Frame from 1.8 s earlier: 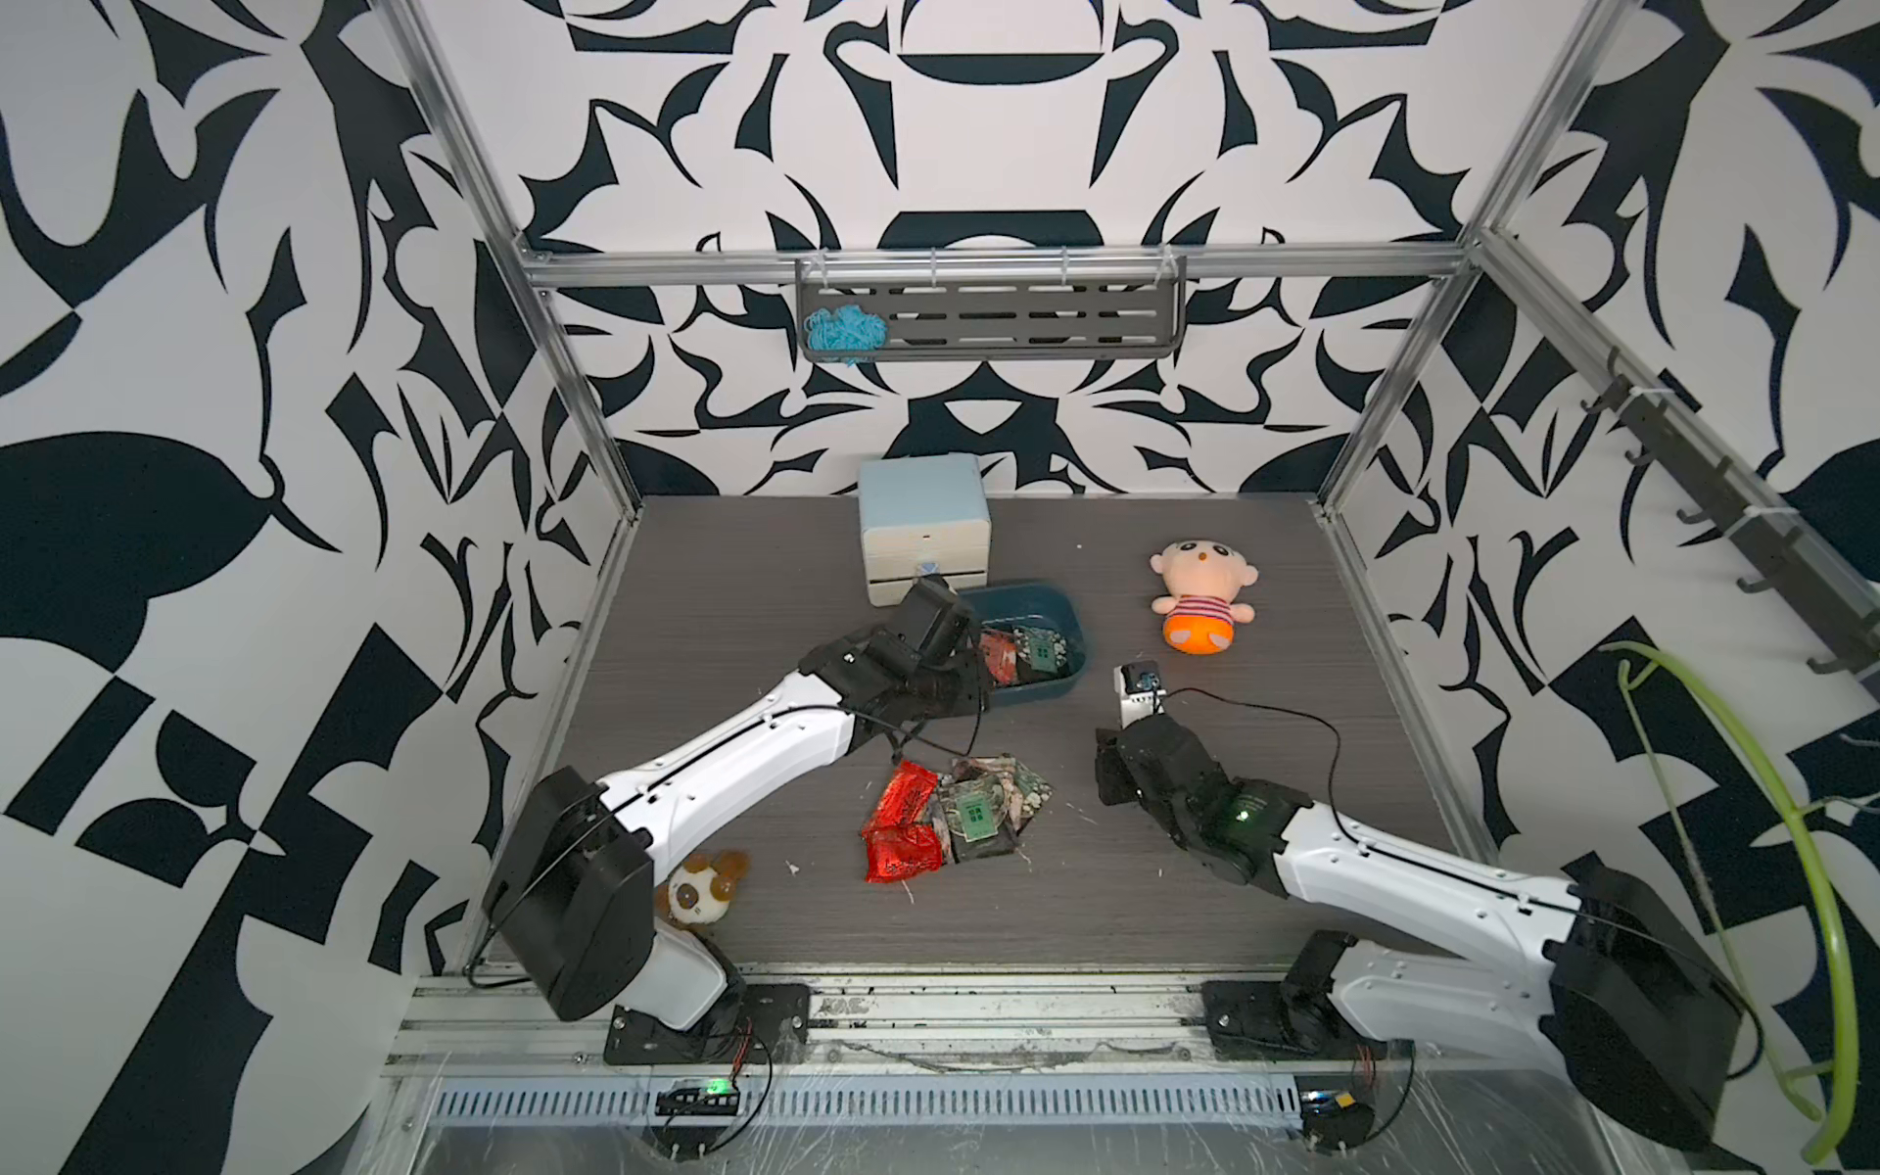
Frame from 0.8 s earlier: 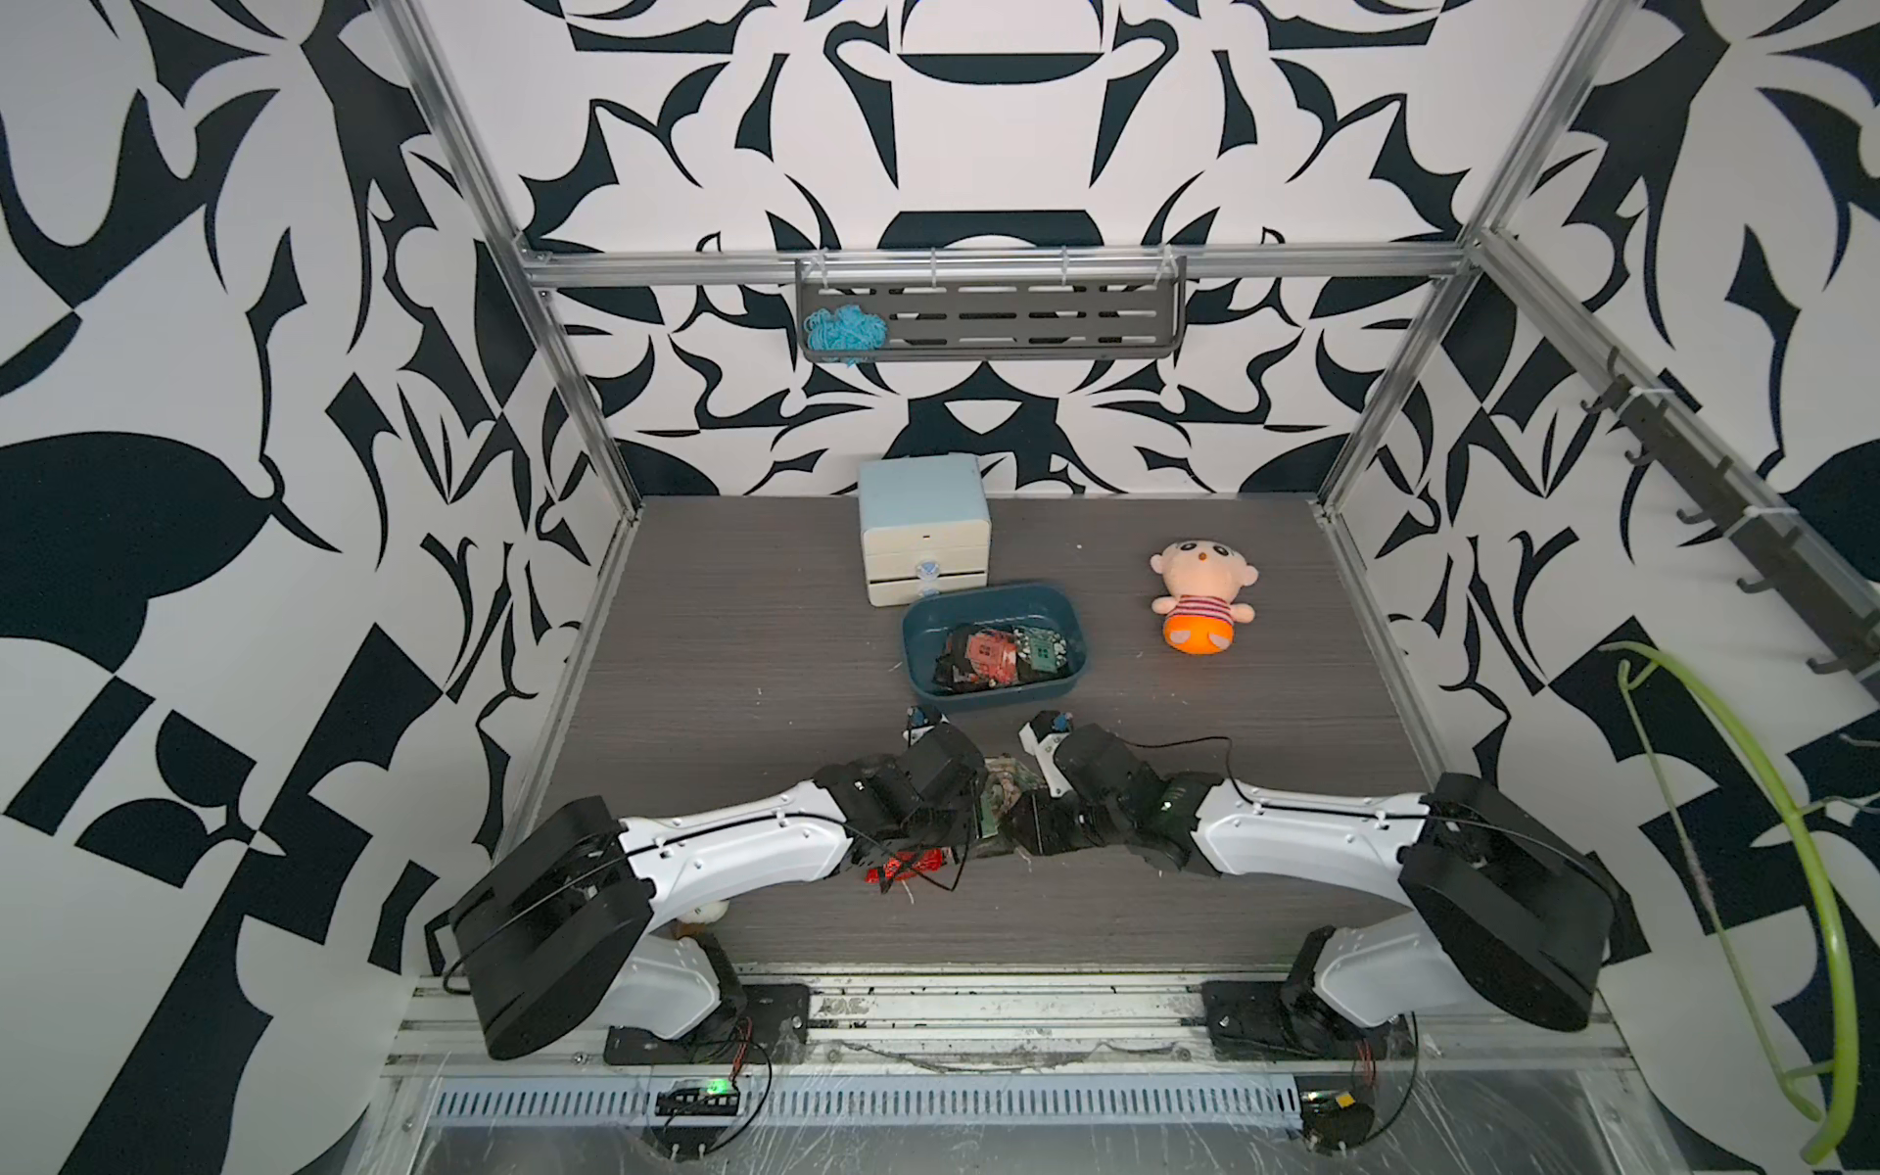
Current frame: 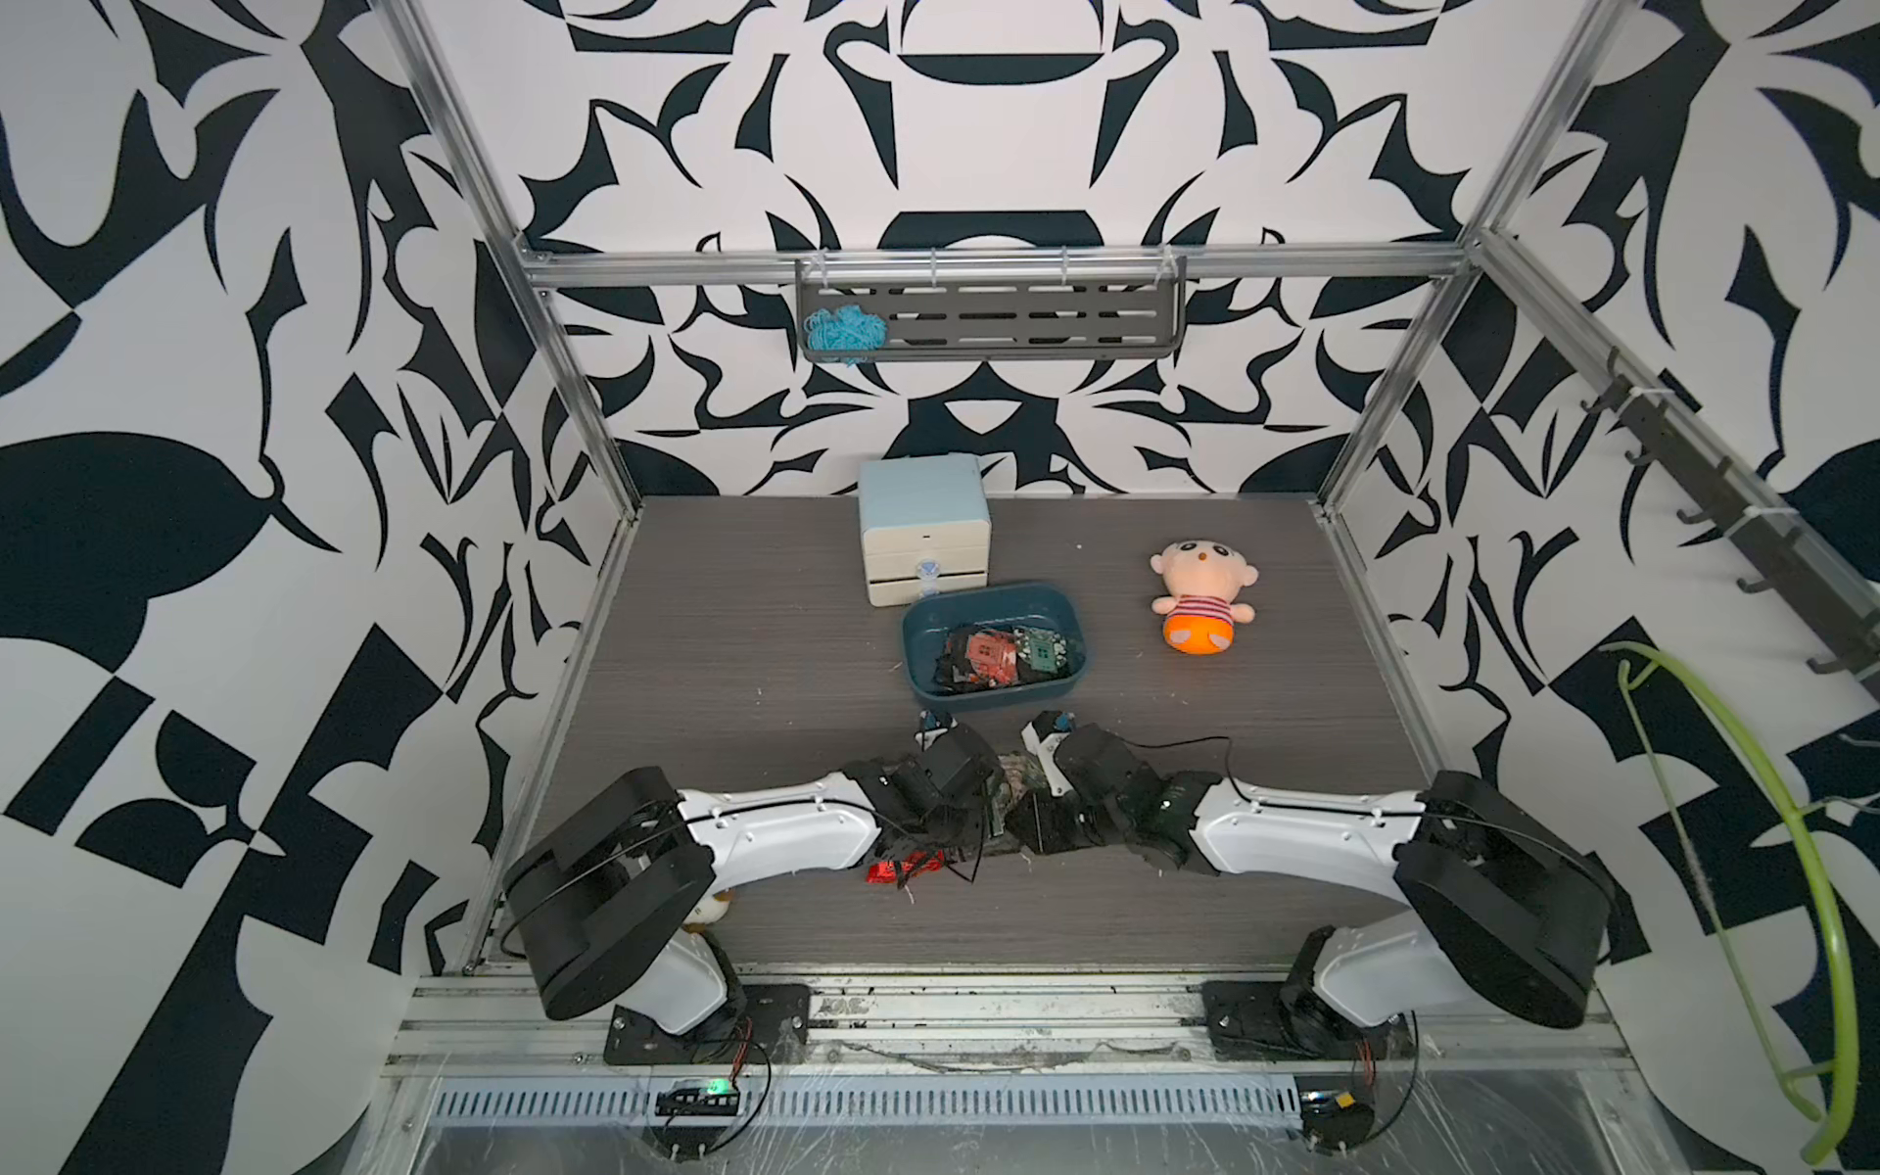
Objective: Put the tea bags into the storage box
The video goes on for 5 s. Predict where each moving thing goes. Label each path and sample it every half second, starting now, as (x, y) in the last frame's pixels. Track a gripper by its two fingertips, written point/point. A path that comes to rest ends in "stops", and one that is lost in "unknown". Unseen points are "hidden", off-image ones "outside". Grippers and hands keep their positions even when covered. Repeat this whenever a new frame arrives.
green-label tea bag: hidden hidden (996, 805) (1045, 794) (1072, 721) (1055, 633) (1013, 642) (971, 651) (937, 658) stops
robot's left gripper: (969, 817)/(984, 815) (969, 818)/(984, 816) (971, 814)/(984, 812) (965, 777)/(989, 773) (924, 778)/(962, 772) (888, 782)/(926, 775) (845, 794)/(883, 785) (842, 797)/(879, 787) (893, 802)/(922, 797) (986, 830)/(1011, 829) (988, 841)/(1004, 838)
robot's right gripper: (1006, 824)/(1019, 822) (995, 822)/(1007, 821) (996, 828)/(1001, 827) (1043, 825)/(1044, 825) (1139, 749)/(1141, 748) (1051, 652)/(1053, 652) (973, 664)/(974, 664) (952, 668)/(970, 670) (1025, 663)/(1048, 662) (1061, 796)/(1086, 792) (1035, 834)/(1058, 831)

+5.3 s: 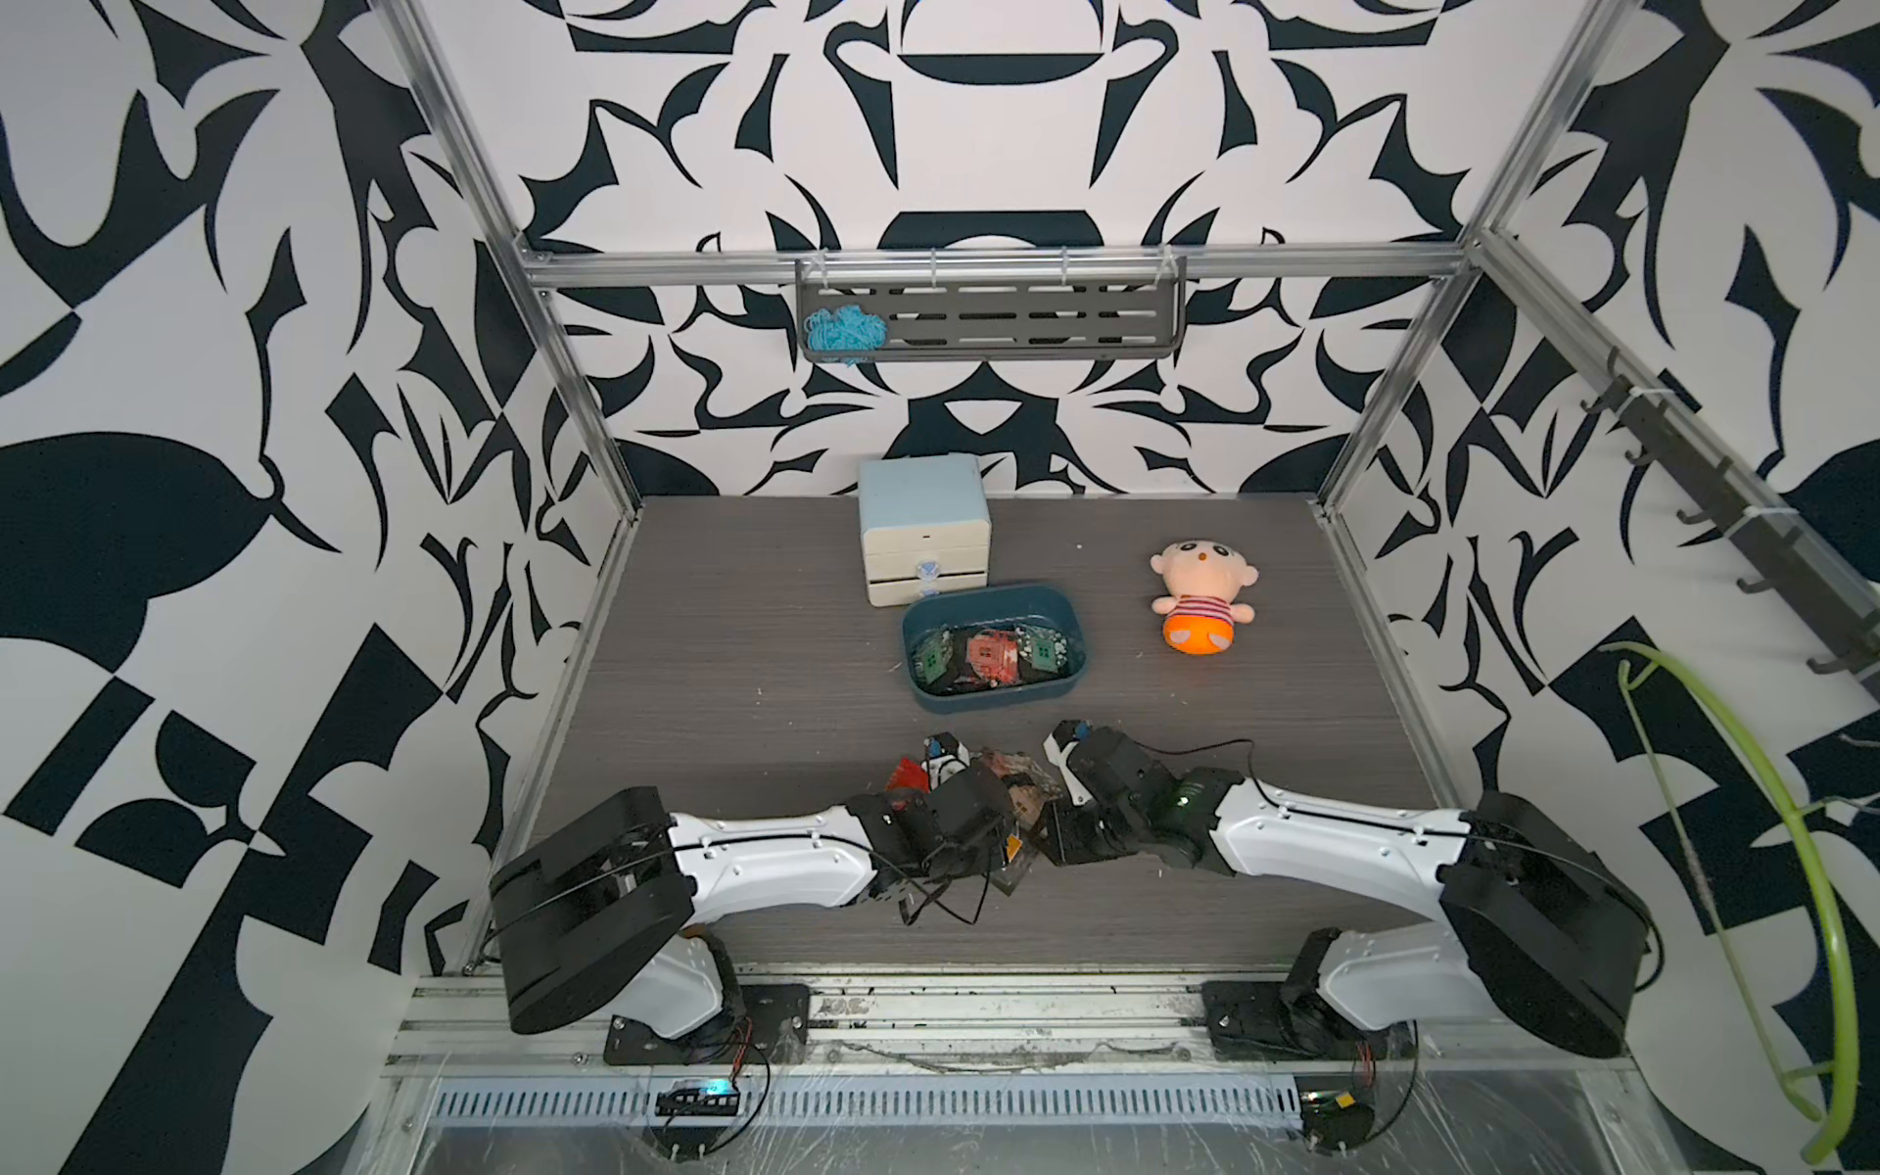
orange-label tea bag: (1002, 846) (1002, 846) (1002, 846) (1004, 846) (1041, 823) (1131, 767) (1093, 637) (1005, 620) (1010, 655) stops
robot's left gripper: (987, 841)/(1000, 838) (982, 846)/(989, 844) (981, 846)/(985, 845) (982, 846)/(986, 845) (972, 827)/(995, 822) (916, 792)/(976, 782) (857, 806)/(919, 793) (833, 811)/(897, 797) (840, 813)/(902, 800) (922, 807)/(972, 798) (988, 808)/(1011, 803)
robot's right gripper: (1031, 838)/(1053, 836) (1026, 836)/(1041, 835) (1014, 835)/(1030, 834) (1011, 840)/(1020, 840) (1028, 832)/(1029, 832) (1149, 776)/(1151, 776) (1106, 641)/(1108, 642) (1021, 621)/(1023, 621) (1046, 632)/(1067, 637) (1115, 692)/(1140, 693) (1074, 820)/(1098, 820)

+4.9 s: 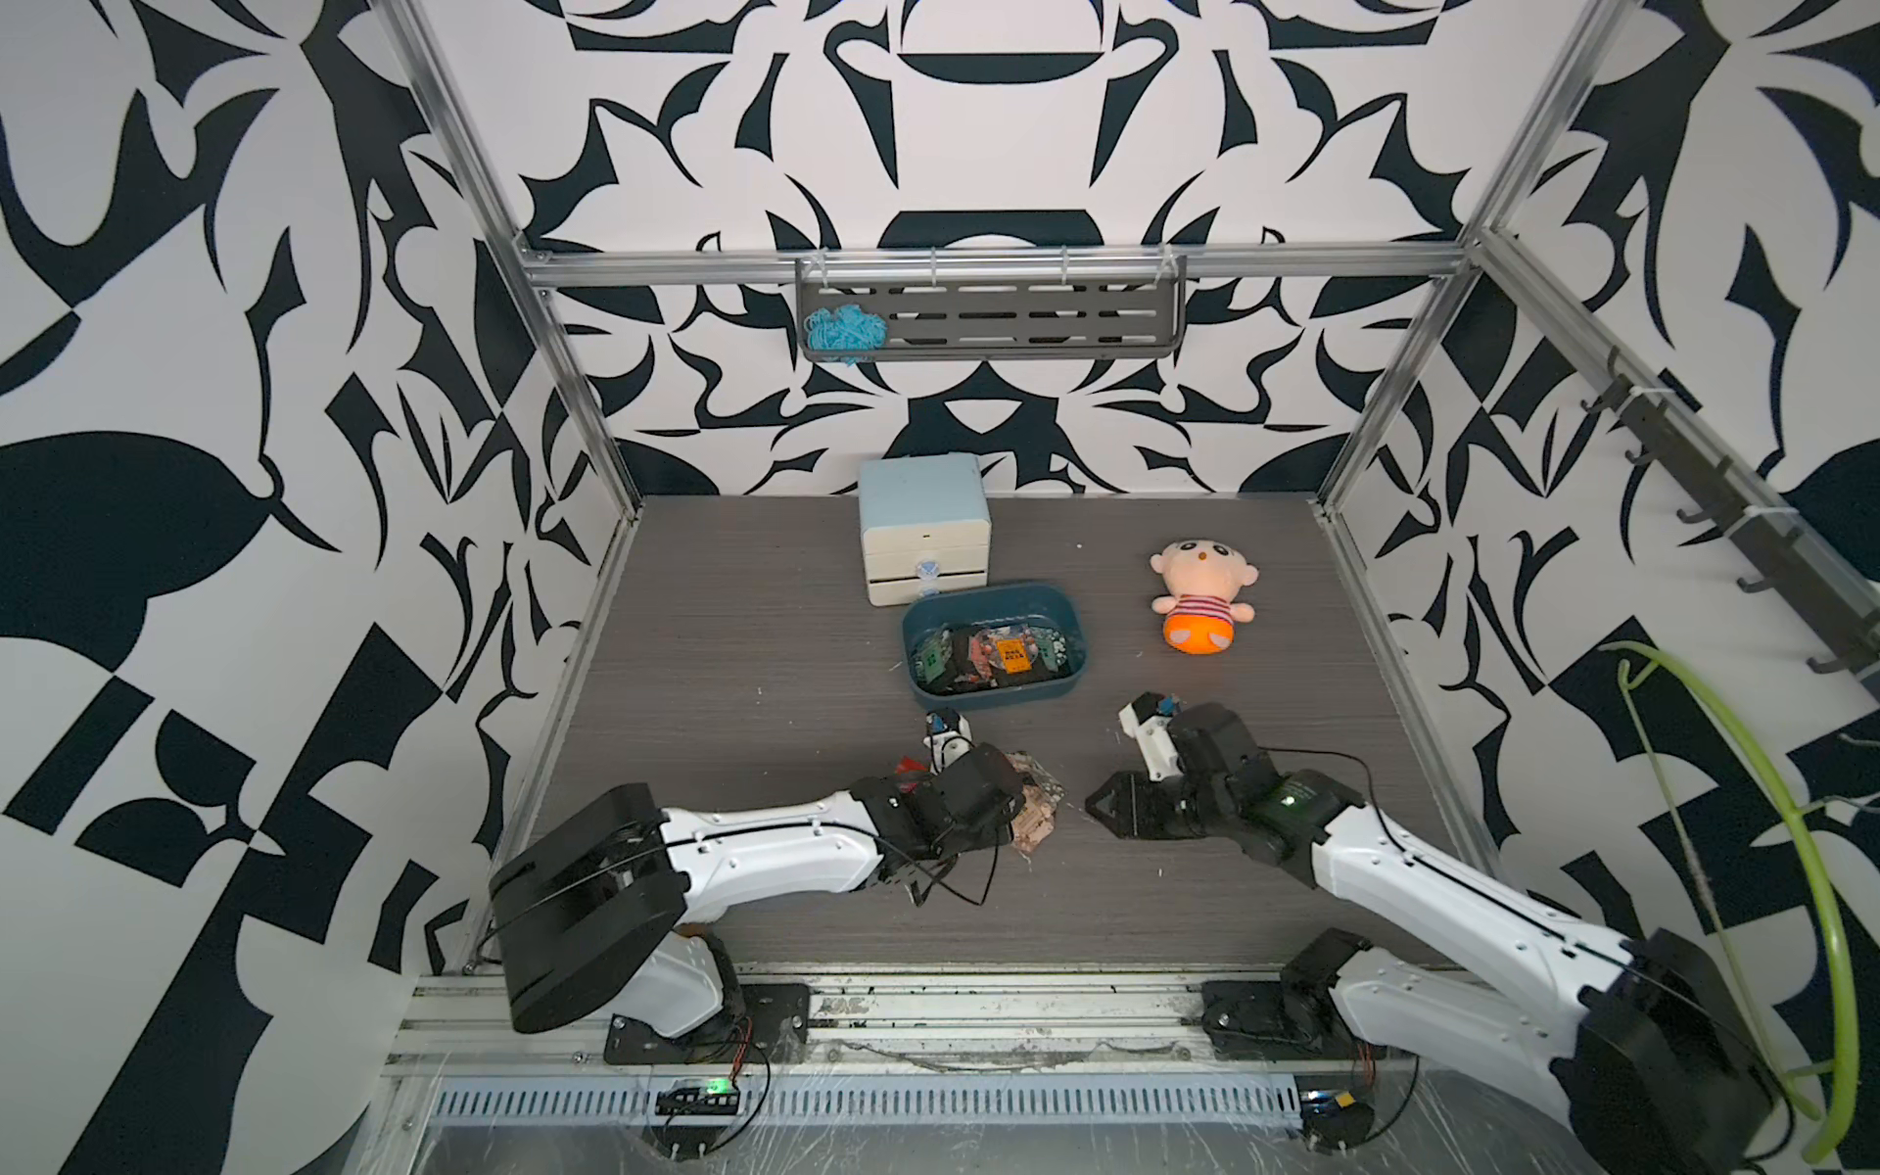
beige-label tea bag: (1028, 820) (1031, 817) (1029, 819) (1028, 820) (1033, 818) (1073, 794) (1106, 695) (1023, 648) (986, 649) stops
robot's left gripper: (980, 809)/(1005, 805) (995, 807)/(1010, 804) (997, 807)/(1008, 804) (995, 808)/(1006, 805) (994, 809)/(1004, 806) (962, 782)/(984, 776) (890, 791)/(936, 779) (830, 801)/(874, 788) (810, 816)/(851, 804) (823, 814)/(868, 803) (934, 772)/(976, 764)
robot's right gripper: (1086, 807)/(1109, 808) (1052, 814)/(1074, 817) (1041, 815)/(1050, 817) (1033, 811)/(1042, 813) (1034, 823)/(1035, 823) (1098, 812)/(1100, 812) (1125, 705)/(1127, 705) (1026, 640)/(1028, 640) (1001, 649)/(1002, 650) (1031, 630)/(1051, 633) (1079, 715)/(1102, 715)

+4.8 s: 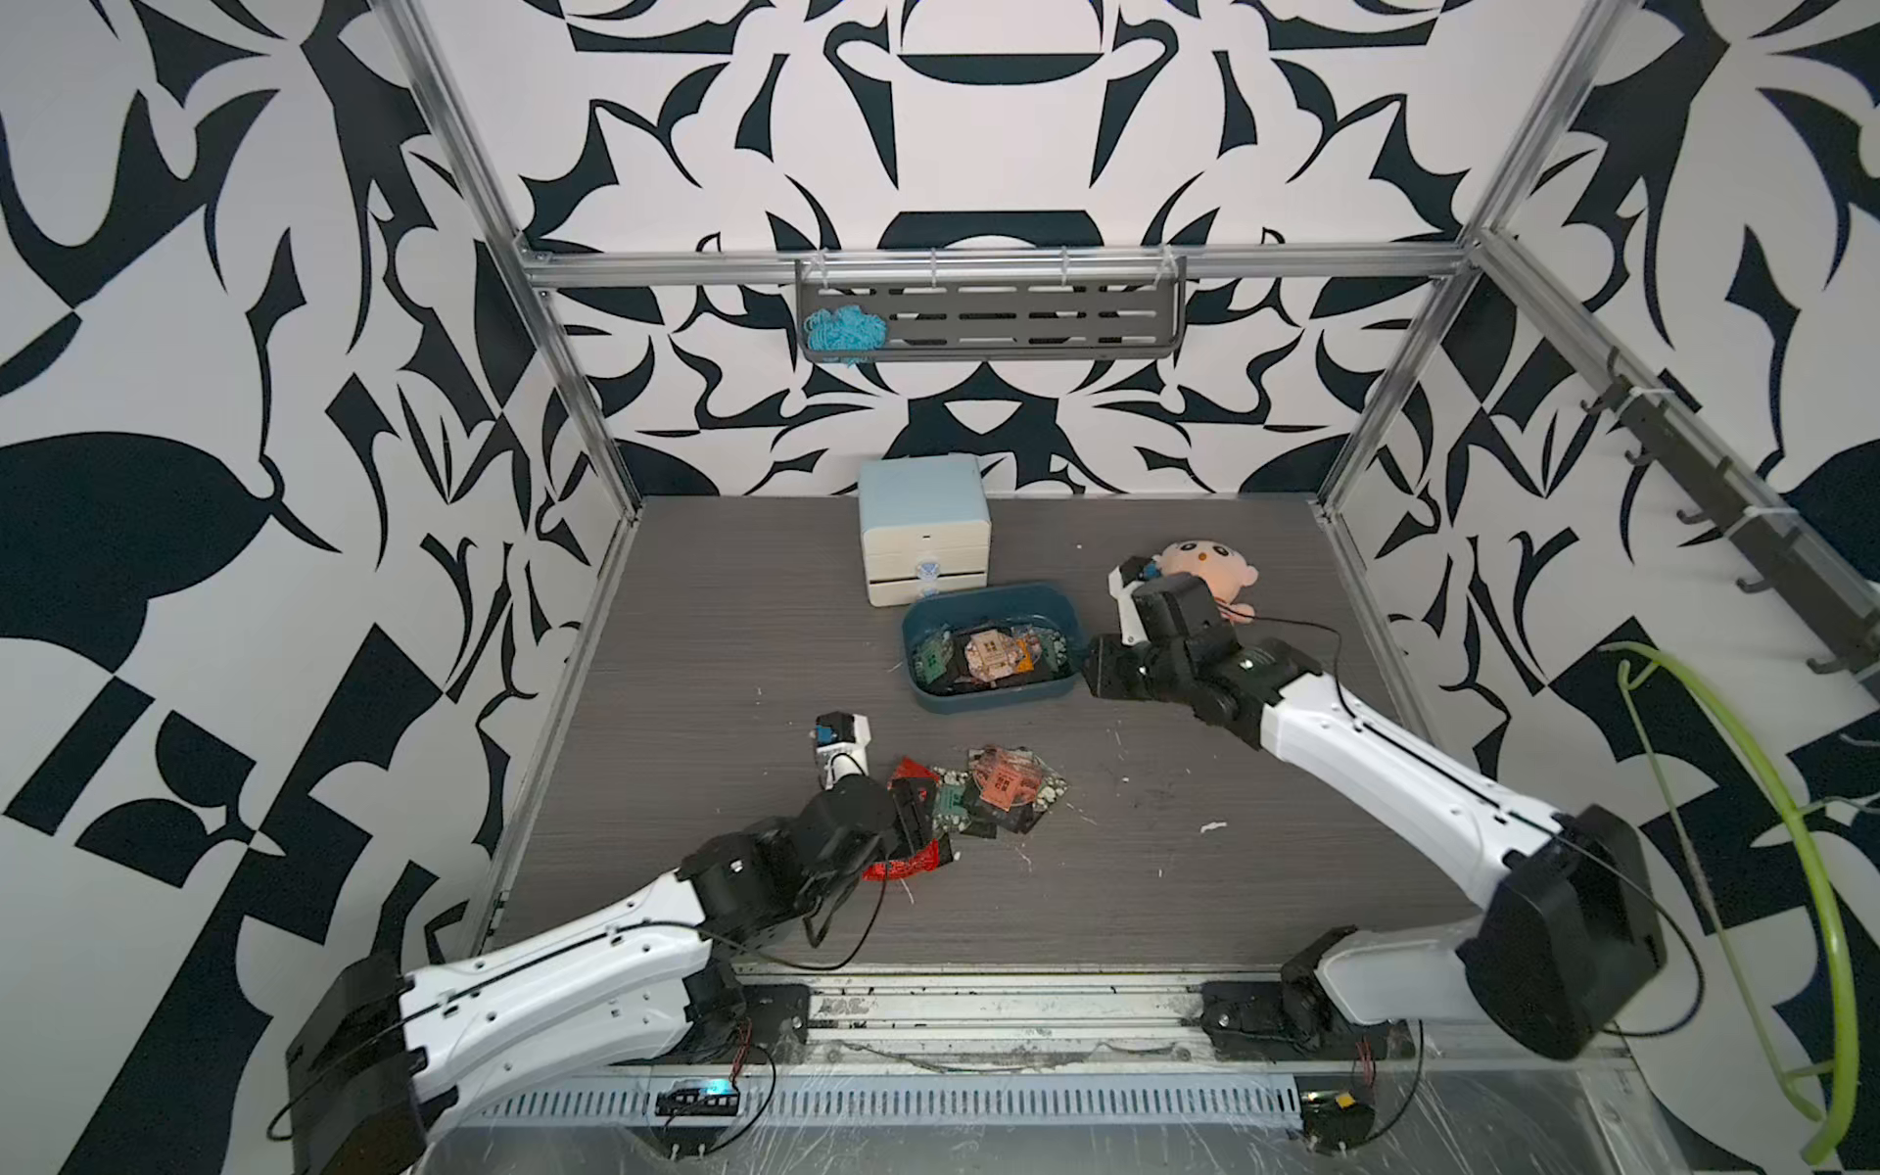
red-label tea bag: (1005, 781) (1009, 781) (1006, 781) (1005, 781) (1005, 781) (1006, 781) (1009, 781) (1001, 777) (987, 729) (1011, 642) hidden
robot's left gripper: (889, 793)/(934, 785) (956, 772)/(992, 762) (959, 790)/(987, 778) (959, 794)/(987, 783) (967, 797)/(989, 788) (983, 790)/(999, 783) (1003, 784)/(1010, 781) (996, 783)/(1000, 781) (973, 740)/(977, 740) (1002, 641)/(1006, 639) (1019, 637)/(1023, 636)
robot's right gripper: (1076, 662)/(1098, 663) (1058, 767)/(1069, 766) (1025, 790)/(1026, 790) (1029, 780)/(1030, 780) (1028, 779)/(1030, 779) (1028, 779)/(1030, 779) (1028, 779)/(1030, 779) (1051, 776)/(1056, 775) (1105, 740)/(1120, 738) stops

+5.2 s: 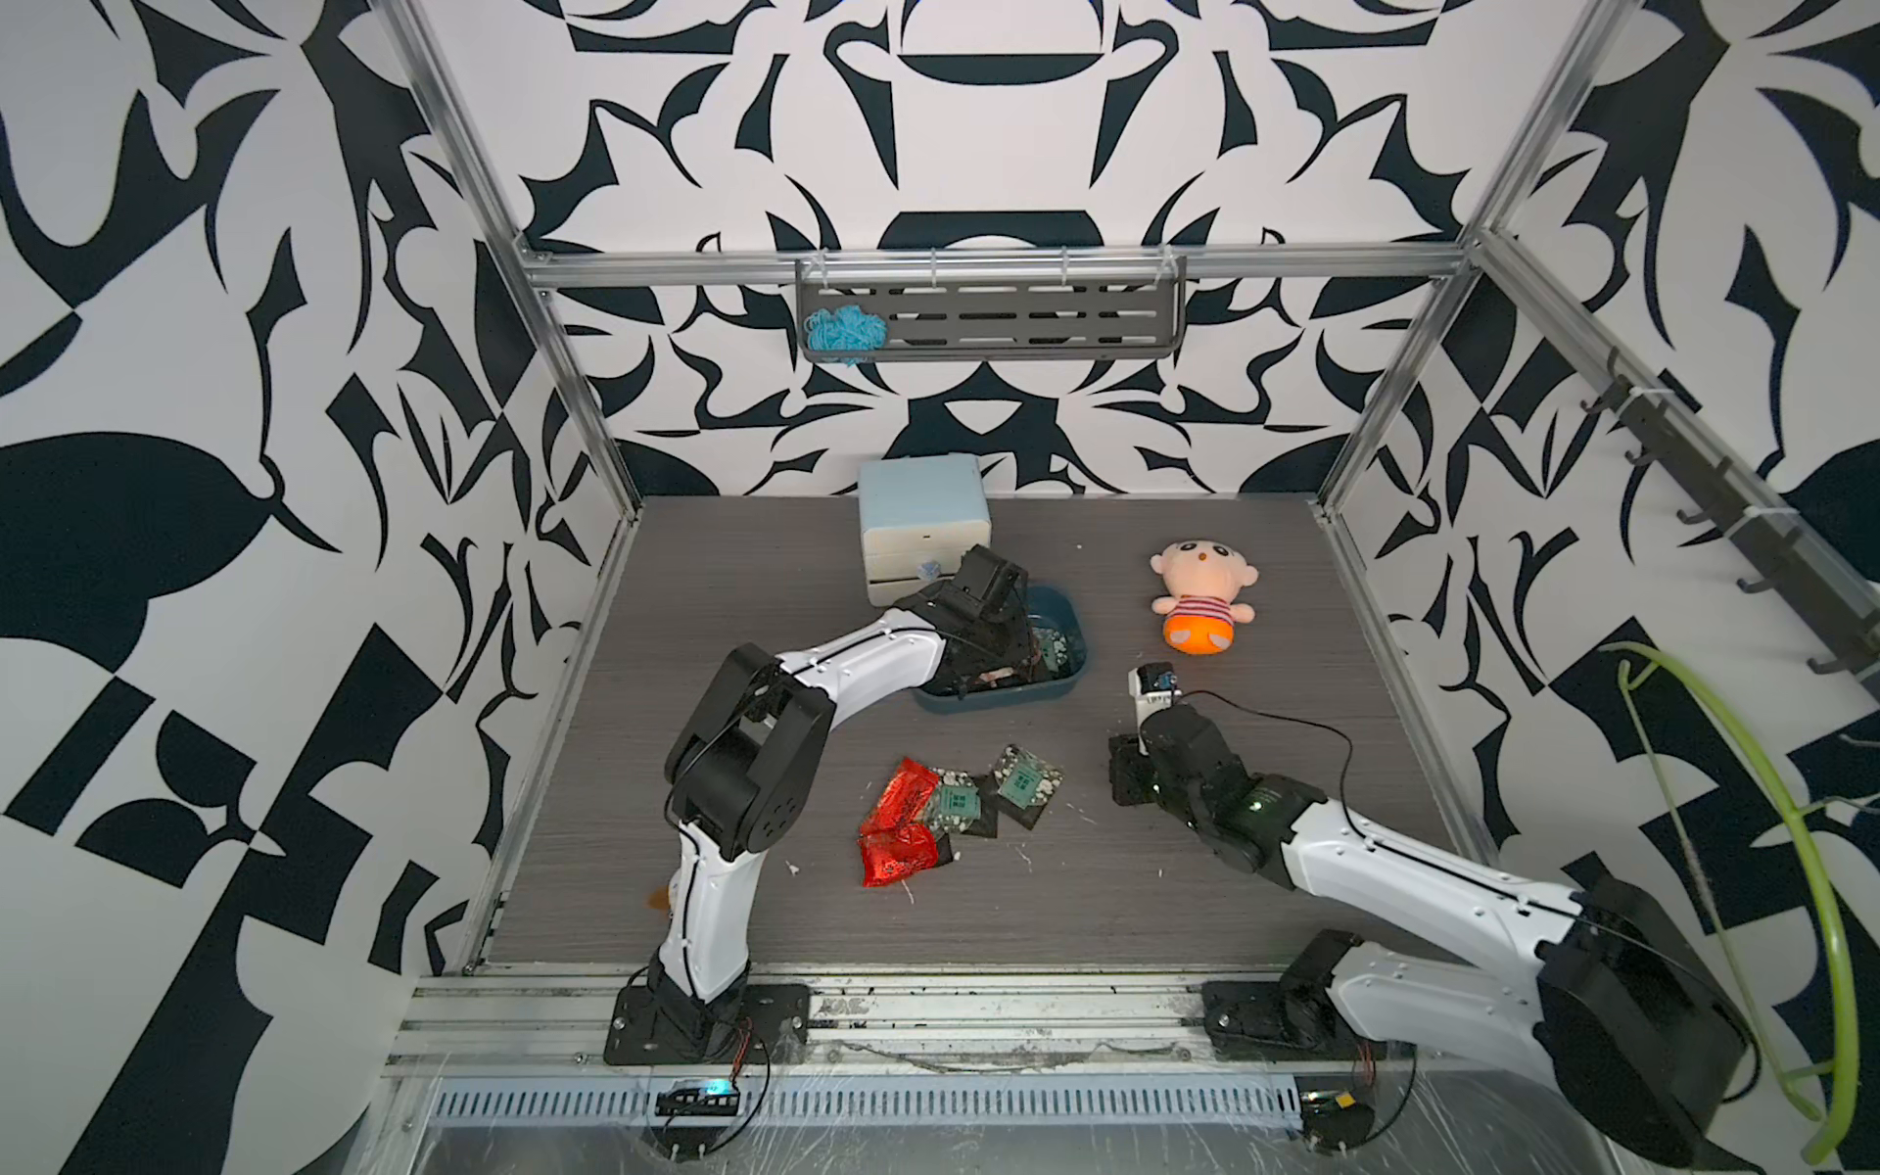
green-label tea bag: (1025, 784) (1025, 784) (1025, 784) (1025, 784) (1025, 784) (1025, 784) (1024, 784) (1016, 780) (1003, 719) (1005, 645) (1020, 639)
robot's left gripper: (1018, 644)/(1021, 643) (979, 639)/(1011, 631) (961, 733)/(996, 730) (964, 790)/(999, 783) (971, 798)/(1000, 790) (979, 791)/(1004, 783) (1002, 783)/(1017, 777) (1012, 782)/(1013, 782) (990, 734)/(991, 734) (1002, 630)/(1003, 630) (1008, 642)/(1009, 642)
robot's right gripper: (1110, 744)/(1126, 742) (1109, 745)/(1125, 743) (1089, 756)/(1104, 754) (1072, 768)/(1084, 765) (1055, 770)/(1062, 768) (1051, 776)/(1057, 775) (1051, 776)/(1057, 774) (1059, 773)/(1065, 771) (1106, 744)/(1129, 741) stops

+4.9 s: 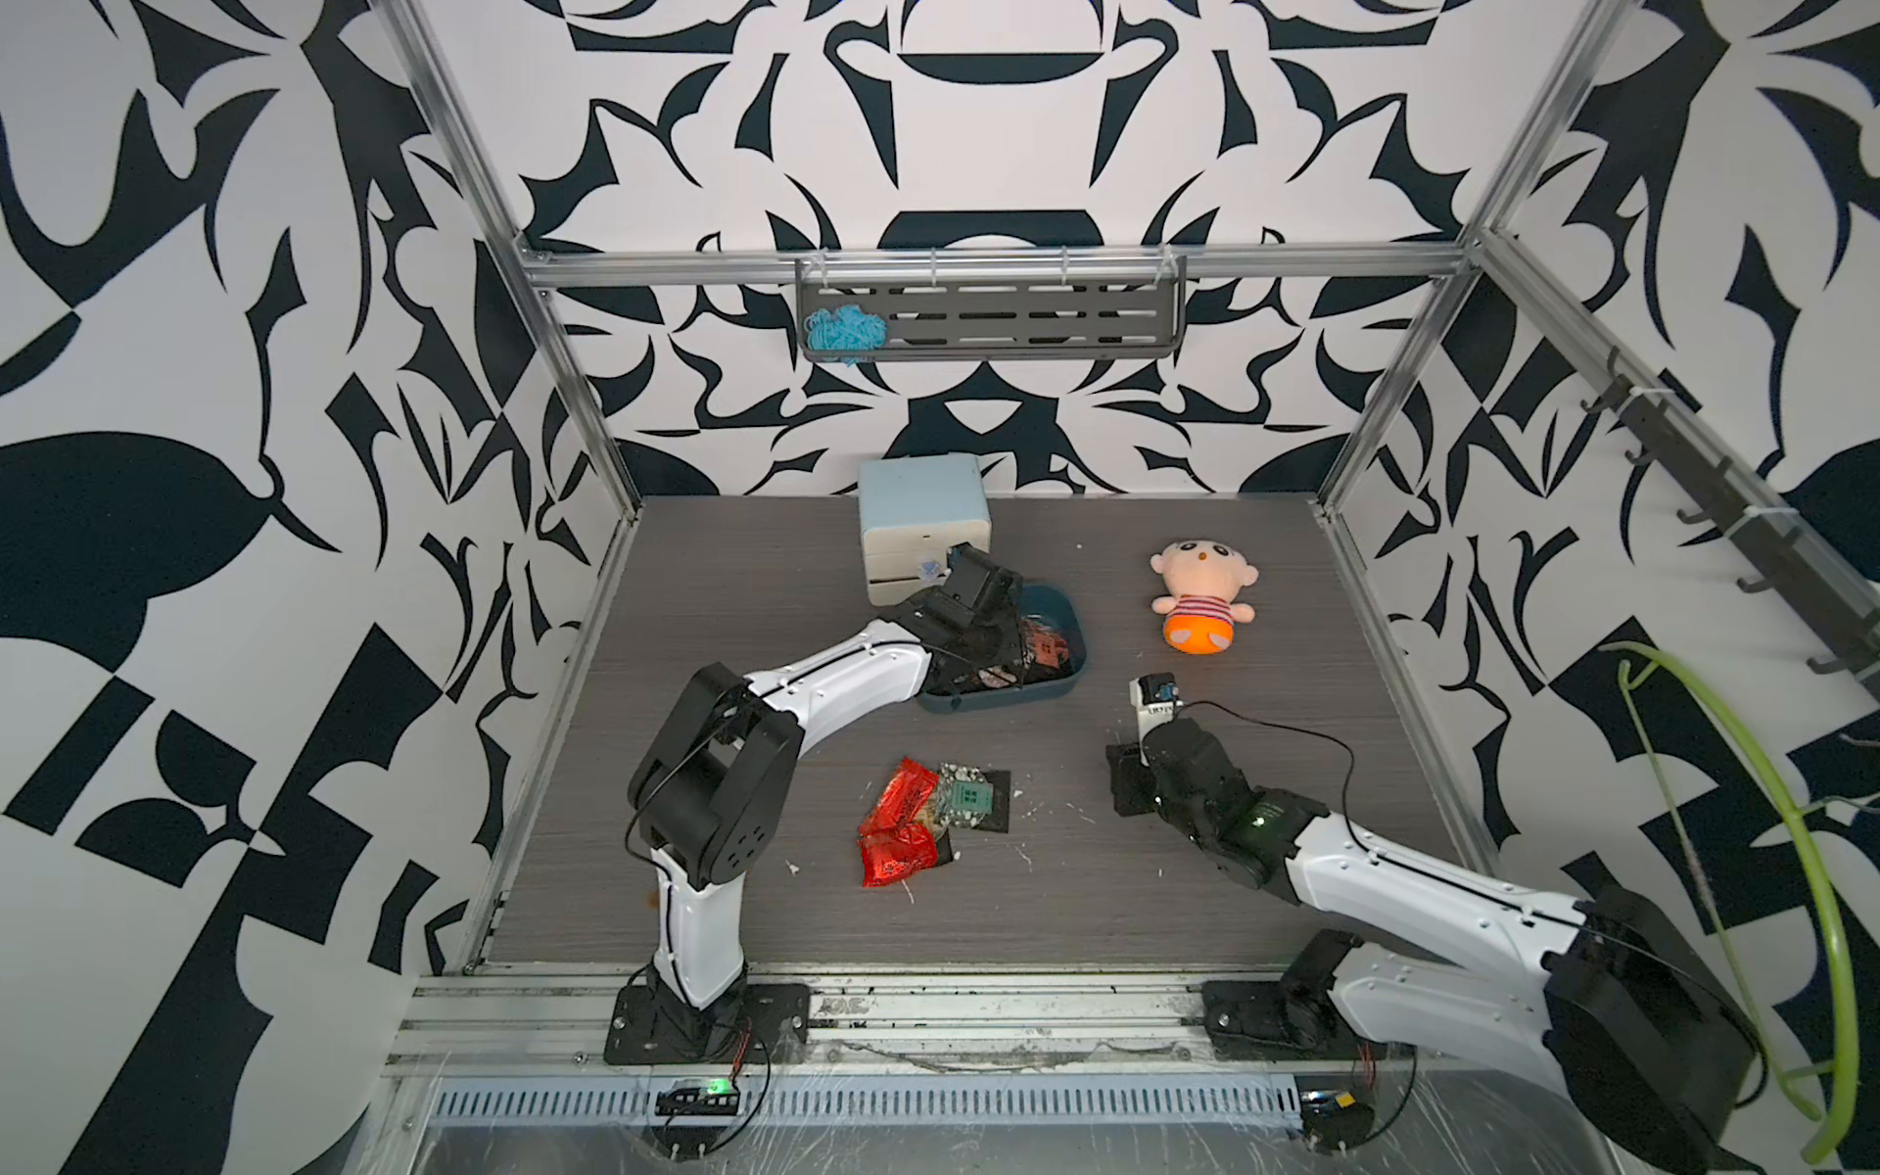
robot's left gripper: (1009, 637)/(1010, 637) (992, 645)/(1017, 640) (965, 668)/(991, 663) (948, 780)/(964, 778) (969, 787)/(971, 787) (969, 795)/(971, 795) (972, 794)/(973, 794) (972, 794)/(974, 793) (965, 790)/(967, 790) (945, 784)/(947, 784) (922, 797)/(924, 797)
robot's right gripper: (1107, 752)/(1130, 749) (1101, 756)/(1124, 753) (1084, 764)/(1107, 760) (1027, 770)/(1053, 766) (1008, 799)/(1032, 796) (1000, 799)/(1024, 798) (985, 788)/(1005, 787) (979, 784)/(987, 784) (987, 792)/(994, 792) (987, 795)/(1006, 794) (979, 808)/(1002, 806)

